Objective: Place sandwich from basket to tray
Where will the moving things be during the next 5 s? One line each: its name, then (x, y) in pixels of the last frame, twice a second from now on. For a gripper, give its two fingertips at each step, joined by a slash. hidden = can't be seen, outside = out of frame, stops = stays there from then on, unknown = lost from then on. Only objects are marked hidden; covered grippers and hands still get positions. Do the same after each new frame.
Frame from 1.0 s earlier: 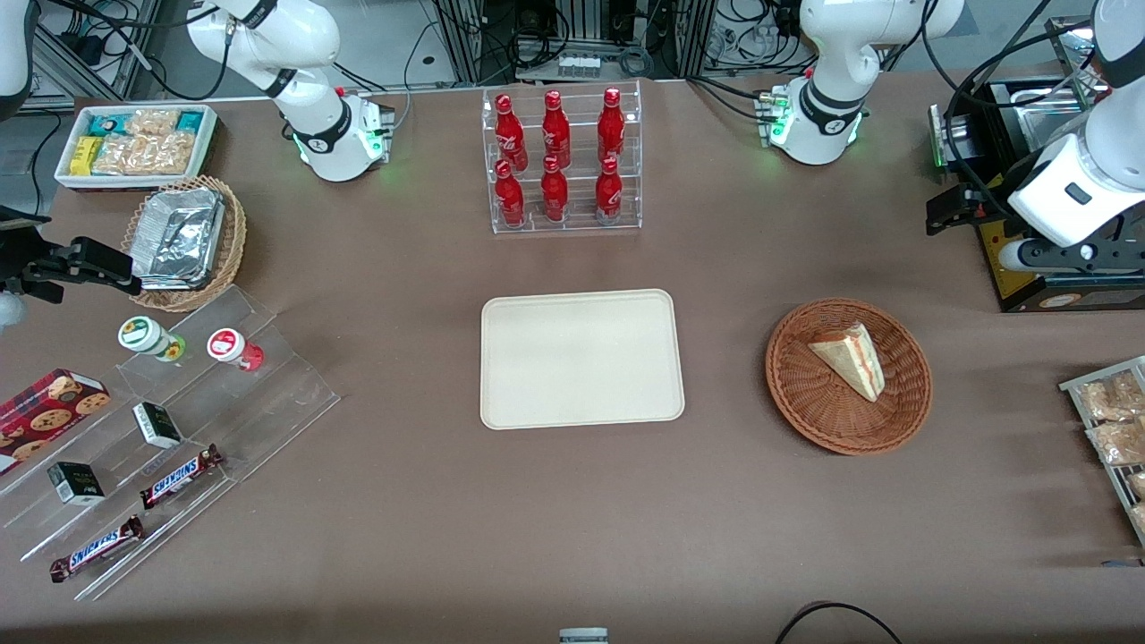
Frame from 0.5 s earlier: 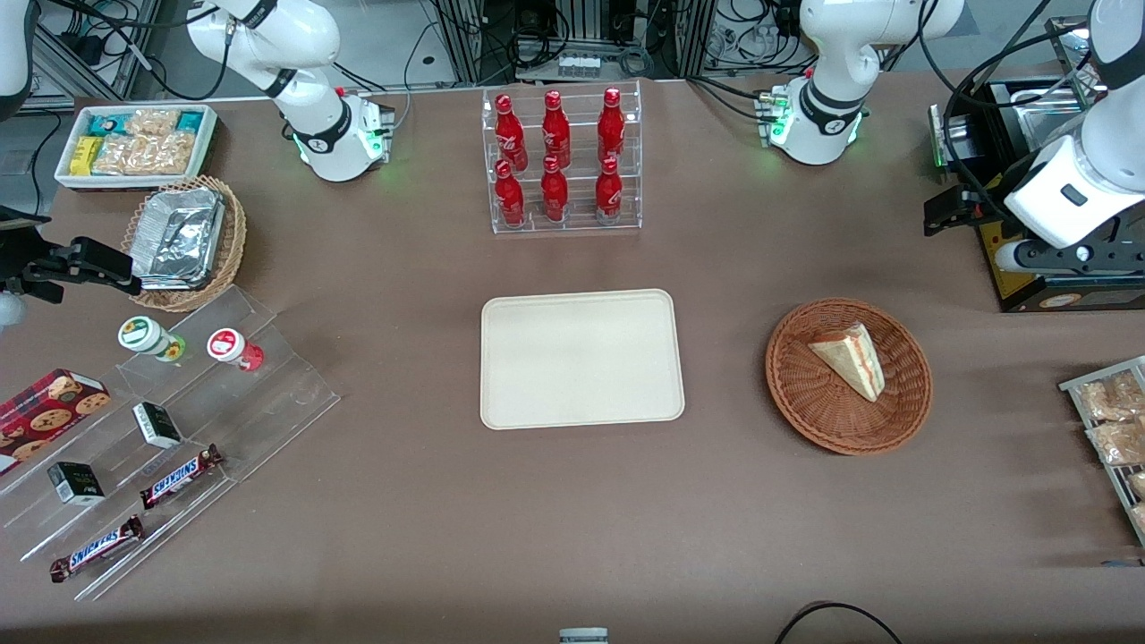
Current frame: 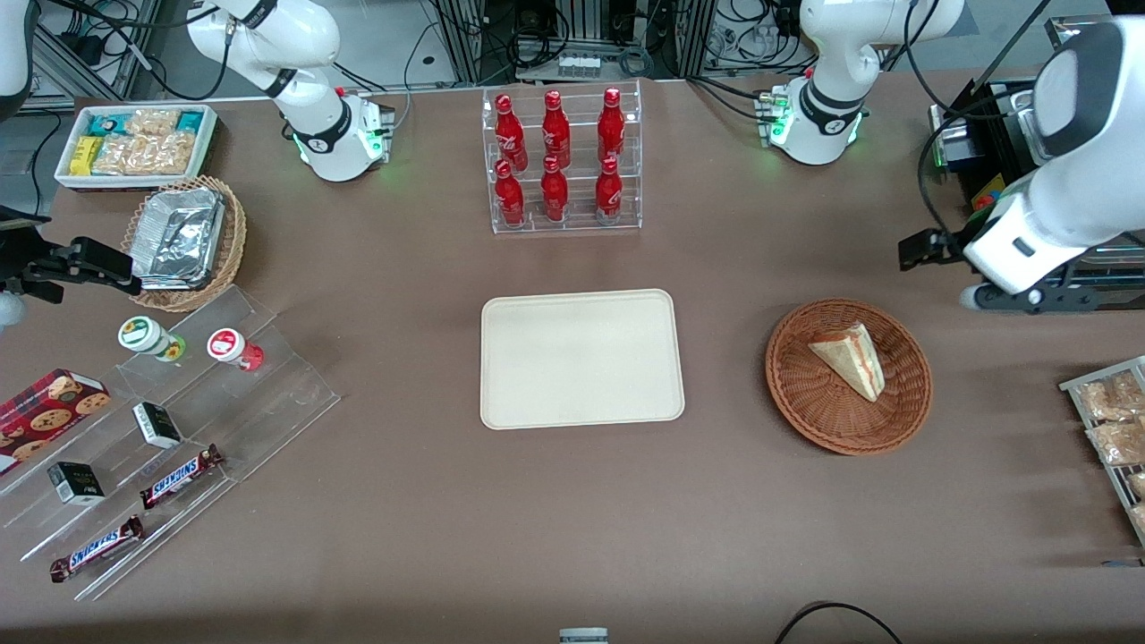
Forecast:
wrapped triangular sandwich: (852, 360) (852, 360) (852, 360) (852, 360) (852, 360) (852, 360) (852, 360) (849, 362) (814, 363) (728, 356) (647, 348)
right gripper: (977, 301)/(1036, 301) (936, 328)/(995, 328) (909, 349)/(961, 345) (894, 361)/(938, 348) (879, 370)/(915, 347) (872, 369)/(905, 344) (875, 365)/(897, 347) (875, 367)/(894, 352) (841, 366)/(860, 355) (749, 358)/(770, 352) (653, 349)/(675, 346)

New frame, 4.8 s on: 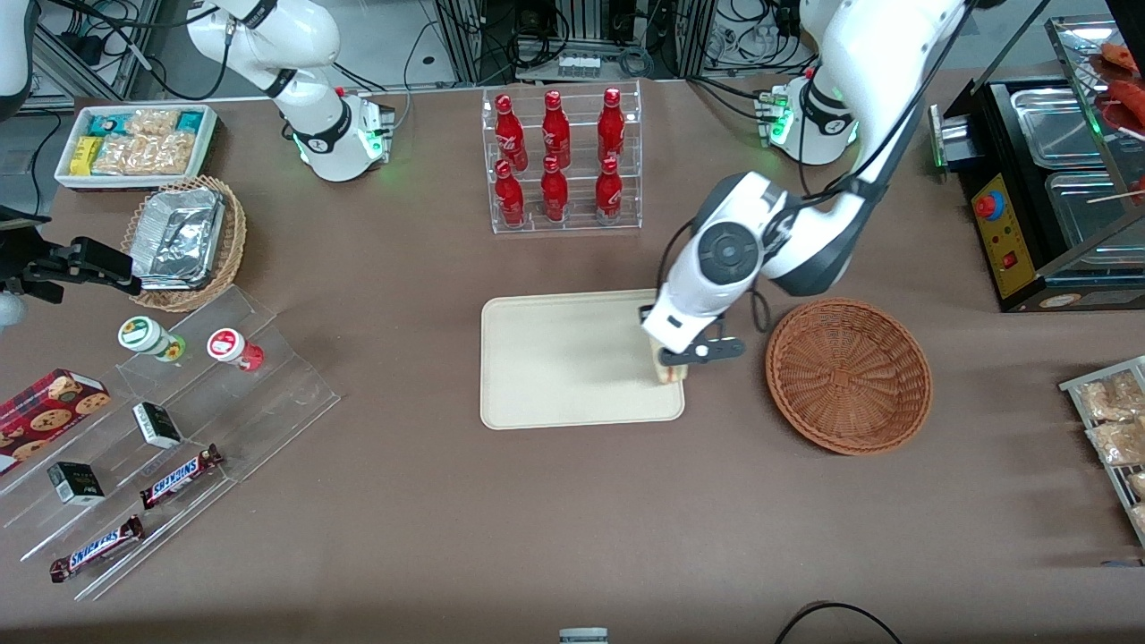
wrapped triangular sandwich: (667, 351) (616, 343) (596, 348) stops
right gripper: (678, 352)/(699, 349) (615, 345)/(637, 342) (587, 354)/(609, 352) (583, 364)/(605, 362) (580, 365)/(605, 362) (576, 365)/(609, 361) (573, 365)/(613, 360) (587, 366)/(633, 361) (637, 372)/(687, 370) (722, 367)/(775, 367) (803, 349)/(859, 349)

